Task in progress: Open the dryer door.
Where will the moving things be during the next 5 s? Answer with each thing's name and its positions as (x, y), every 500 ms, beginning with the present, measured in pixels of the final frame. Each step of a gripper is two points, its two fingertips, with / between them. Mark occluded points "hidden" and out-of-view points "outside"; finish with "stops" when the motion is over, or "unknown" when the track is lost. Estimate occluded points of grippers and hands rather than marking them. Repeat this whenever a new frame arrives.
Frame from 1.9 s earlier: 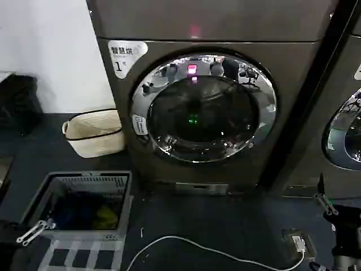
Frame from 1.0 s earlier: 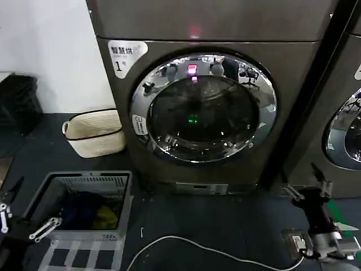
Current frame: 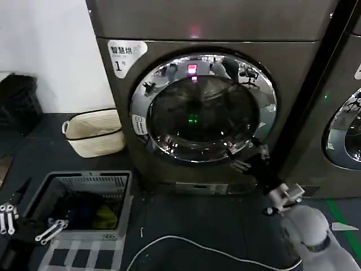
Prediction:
round chrome-rimmed dryer door: (204, 108) (204, 108) (204, 108) (204, 108) (204, 108) (204, 108) (203, 110) (202, 112) (203, 117) (211, 132) (218, 147)
left gripper: (31, 178)/(71, 205) (33, 180)/(74, 207) (34, 182)/(75, 209) (33, 183)/(74, 211) (32, 185)/(73, 212) (32, 186)/(73, 213) (31, 185)/(73, 212) (31, 184)/(74, 211) (36, 179)/(78, 205) (61, 160)/(96, 181) (86, 140)/(114, 156)
right gripper: (226, 148)/(252, 132) (204, 141)/(228, 119) (181, 137)/(204, 119) (161, 133)/(185, 115) (149, 132)/(171, 115) (138, 132)/(158, 116) (134, 140)/(152, 121) (130, 148)/(146, 126) (133, 161)/(145, 135) (161, 192)/(164, 158) (189, 223)/(184, 182)

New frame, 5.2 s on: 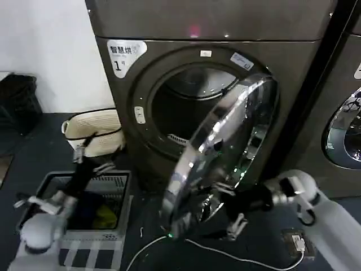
round chrome-rimmed dryer door: (221, 152) (230, 162) (238, 168) (243, 173) (292, 181) (327, 176) (338, 160) (337, 147) stops
left gripper: (96, 133)/(121, 147) (139, 129)/(158, 149) (174, 135)/(195, 163) (209, 140)/(227, 169) (248, 148)/(260, 173) (280, 151)/(296, 180) (286, 149)/(300, 178) (288, 153)/(301, 182) (285, 165)/(298, 198) (245, 176)/(253, 210) (179, 188)/(175, 211)
right gripper: (200, 236)/(192, 191) (243, 233)/(240, 191) (308, 200)/(328, 174) outside outside outside outside outside outside outside outside

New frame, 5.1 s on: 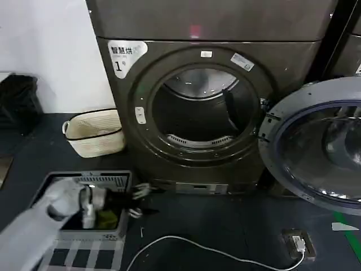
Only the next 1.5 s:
left gripper: (166, 190)/(160, 212) (121, 180)/(110, 201) (100, 187)/(88, 207) (103, 193)/(90, 212)

